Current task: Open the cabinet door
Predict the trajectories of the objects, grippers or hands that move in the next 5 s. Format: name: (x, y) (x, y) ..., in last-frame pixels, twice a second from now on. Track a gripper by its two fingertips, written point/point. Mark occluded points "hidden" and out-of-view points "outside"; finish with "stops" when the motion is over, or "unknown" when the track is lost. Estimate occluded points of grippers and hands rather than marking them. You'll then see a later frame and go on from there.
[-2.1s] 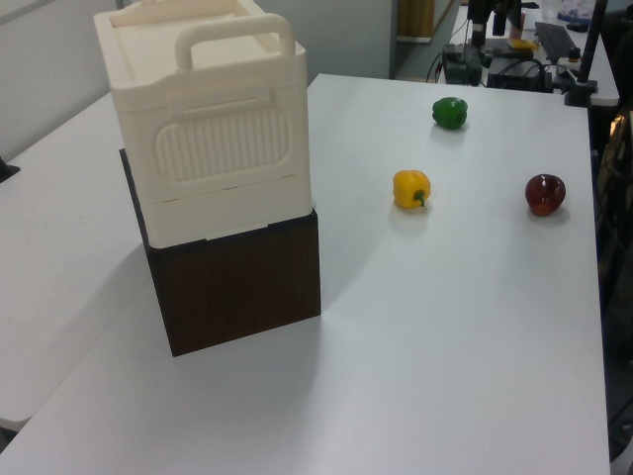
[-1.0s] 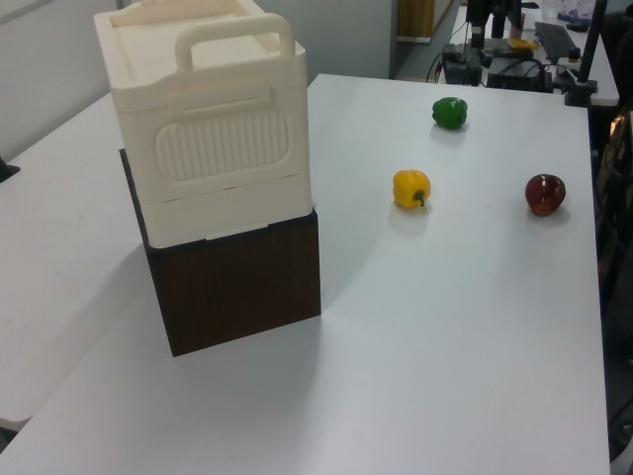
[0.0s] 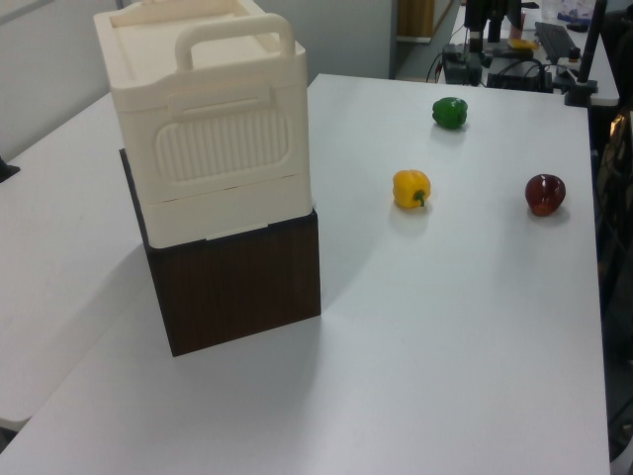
gripper: (497, 43)/(479, 53) (496, 44)/(479, 54) (493, 46)/(478, 57) (476, 57)/(471, 64) (440, 59)/(442, 61) (413, 66)/(423, 70) (386, 60)/(396, 69) (366, 67)/(374, 84) (345, 108)/(350, 127) (338, 113)/(343, 132) (318, 125)/(321, 143)

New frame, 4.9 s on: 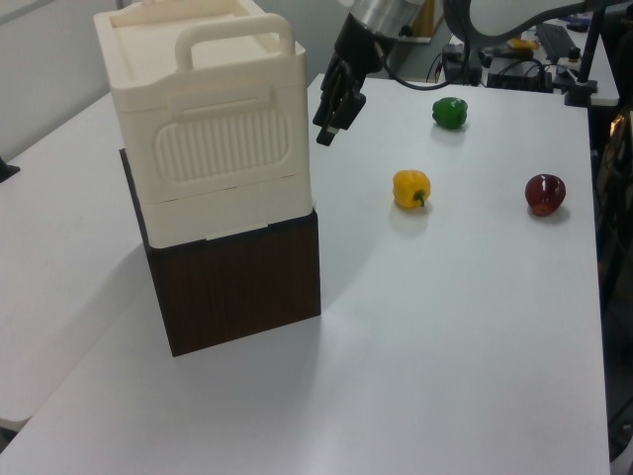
cream cabinet door: hidden hidden hidden hidden hidden hidden (290, 97) (306, 90) (320, 80) (325, 72) (324, 68)
gripper: (319, 125)/(323, 143) (310, 134)/(312, 147) (309, 136)/(310, 143) (309, 137)/(310, 142) (307, 136)/(308, 141) (308, 137)/(309, 141) (324, 133)/(325, 137) (355, 123)/(356, 127) (430, 90)/(426, 106) (463, 56)/(446, 75) (485, 44)/(465, 61)

